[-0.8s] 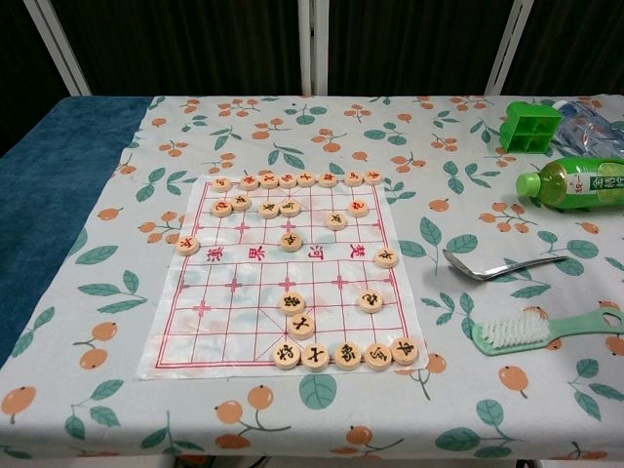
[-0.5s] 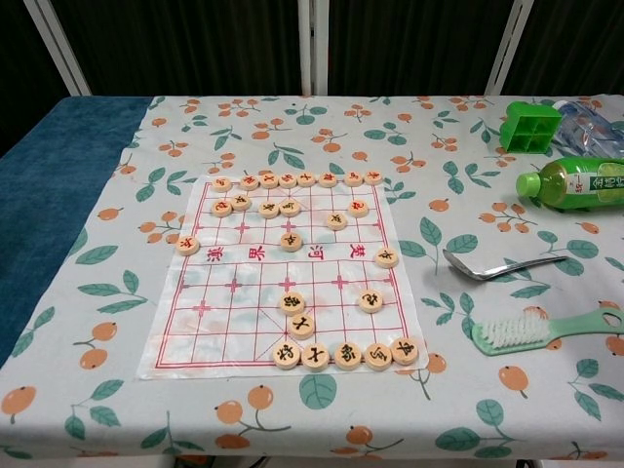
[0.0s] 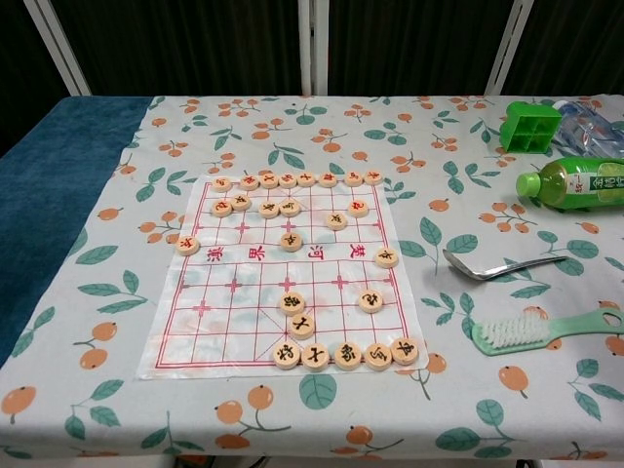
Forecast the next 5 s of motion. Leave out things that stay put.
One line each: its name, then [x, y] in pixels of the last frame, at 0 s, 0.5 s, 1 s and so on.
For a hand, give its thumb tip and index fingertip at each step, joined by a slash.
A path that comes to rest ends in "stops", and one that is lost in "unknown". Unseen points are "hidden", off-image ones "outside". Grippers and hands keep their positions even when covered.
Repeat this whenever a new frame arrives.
round wooden xiangqi piece with black character: [291, 242] [291, 242] [291, 242] [291, 242] [291, 242] [291, 242] [291, 243] [288, 244] [288, 232] [289, 222] [293, 220]
silver and black robot hand: outside [37, 214]/[103, 102] [188, 228]/[246, 148] [247, 248]/[289, 199] [267, 252]/[301, 215] [272, 253]/[296, 227] [276, 253]/[296, 232] [280, 250]/[293, 232] [280, 238]/[292, 221] [280, 227]/[295, 208] [282, 223]/[311, 195]

